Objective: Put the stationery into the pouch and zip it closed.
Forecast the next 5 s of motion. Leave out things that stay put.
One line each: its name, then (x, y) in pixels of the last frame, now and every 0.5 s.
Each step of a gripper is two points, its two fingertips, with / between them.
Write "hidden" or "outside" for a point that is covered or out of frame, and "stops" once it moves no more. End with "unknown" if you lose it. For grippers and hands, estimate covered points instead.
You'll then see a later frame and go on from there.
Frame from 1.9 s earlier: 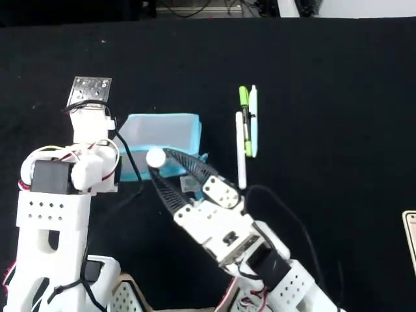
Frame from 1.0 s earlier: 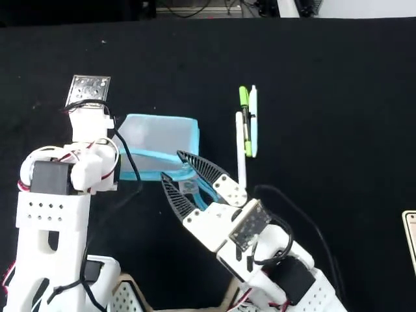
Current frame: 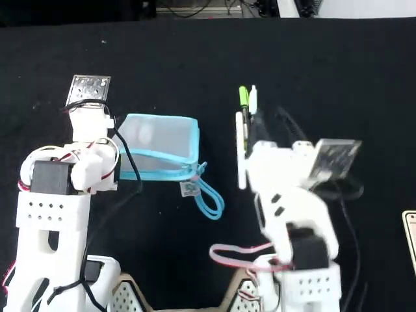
light blue pen: (254, 122) (254, 122) (254, 122) (254, 122) (257, 123) (265, 129) (273, 138) (274, 144) (271, 147) (269, 152) (269, 154)
right gripper: (257, 111)/(279, 108) (265, 106)/(287, 107) (265, 108)/(286, 110) (258, 114)/(278, 115) (254, 120)/(271, 120) (263, 125)/(279, 125) (271, 126)/(286, 127) (271, 127)/(286, 129) (267, 129)/(282, 130) (263, 129)/(274, 128) (262, 128)/(272, 127)

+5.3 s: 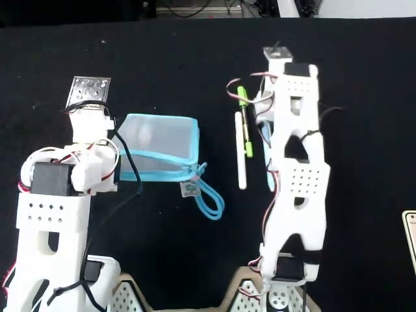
light blue pen: (268, 155) (276, 150) (252, 160) (219, 174) (183, 179) (159, 167) (169, 153) (171, 151) (168, 154) (165, 158) (163, 160)
right gripper: (261, 127)/(271, 126) (268, 118)/(280, 118) (238, 130)/(251, 126) (204, 156)/(217, 145) (171, 178)/(183, 162) (148, 170)/(160, 156) (165, 149)/(181, 137) (169, 145)/(186, 134) (167, 158)/(183, 142) (164, 172)/(181, 150) (164, 182)/(179, 159)

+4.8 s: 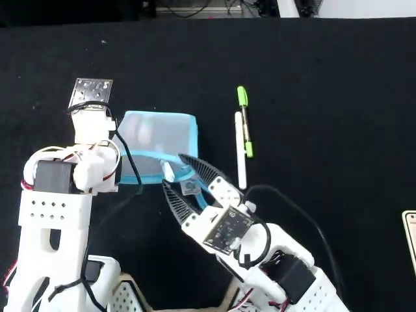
light blue pen: (163, 160) (162, 161) (161, 162) (158, 152) (159, 140) stops
green and black marker: (246, 122) (246, 122) (246, 122) (246, 122) (246, 122) (246, 122) (246, 122) (246, 122) (246, 122) (253, 127) (268, 143)
right gripper: (163, 180)/(179, 155) (166, 185)/(177, 165) (170, 190)/(175, 175) (165, 185)/(170, 175) (164, 180)/(170, 170) (216, 149)/(229, 141) (231, 133)/(246, 129) (238, 130)/(253, 127) (244, 127)/(259, 125) (248, 128)/(263, 127) (263, 137)/(277, 135)

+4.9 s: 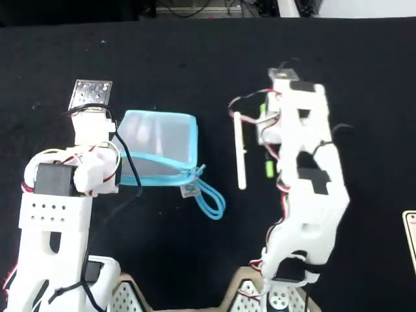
green and black marker: (267, 141) (274, 150) (275, 150) (274, 151) (273, 150) (236, 139) (192, 162) (171, 160) (169, 155) (172, 156) (166, 178)
right gripper: (262, 137)/(276, 135) (268, 137)/(282, 136) (268, 124)/(280, 123) (268, 123)/(278, 122) (267, 118)/(279, 118) (221, 123)/(238, 115) (182, 162)/(197, 148) (163, 162)/(177, 148) (163, 155)/(177, 142) (168, 154)/(184, 143) (166, 189)/(176, 177)

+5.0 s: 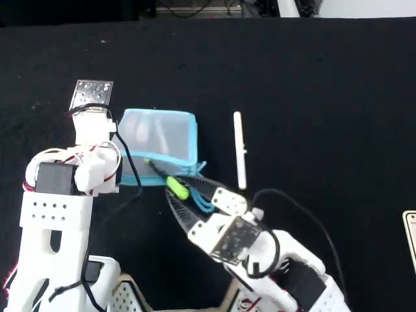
green and black marker: (166, 178) (160, 175) (155, 173) hidden hidden hidden hidden (146, 149) (150, 155) stops
right gripper: (166, 189)/(176, 177) (161, 186)/(169, 174) (156, 183)/(163, 170) (153, 179)/(159, 167) (149, 174)/(156, 163) (148, 170)/(155, 159) (153, 166)/(160, 154) (171, 157)/(180, 145) (207, 141)/(220, 133) (228, 129)/(244, 125) (231, 124)/(247, 121)

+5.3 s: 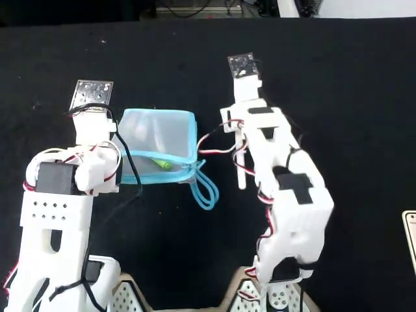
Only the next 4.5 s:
white pen: (240, 150) (249, 171) (251, 179) (251, 181) (251, 179) (254, 179) (244, 177) (248, 168) (223, 183) (197, 185)
right gripper: (231, 123)/(247, 121) (237, 139)/(252, 136) (240, 144)/(254, 141) (240, 145)/(253, 143) (240, 144)/(251, 142) (242, 142)/(252, 140) (233, 139)/(242, 136) (239, 133)/(250, 131) (208, 158)/(219, 148) (189, 176)/(200, 163)

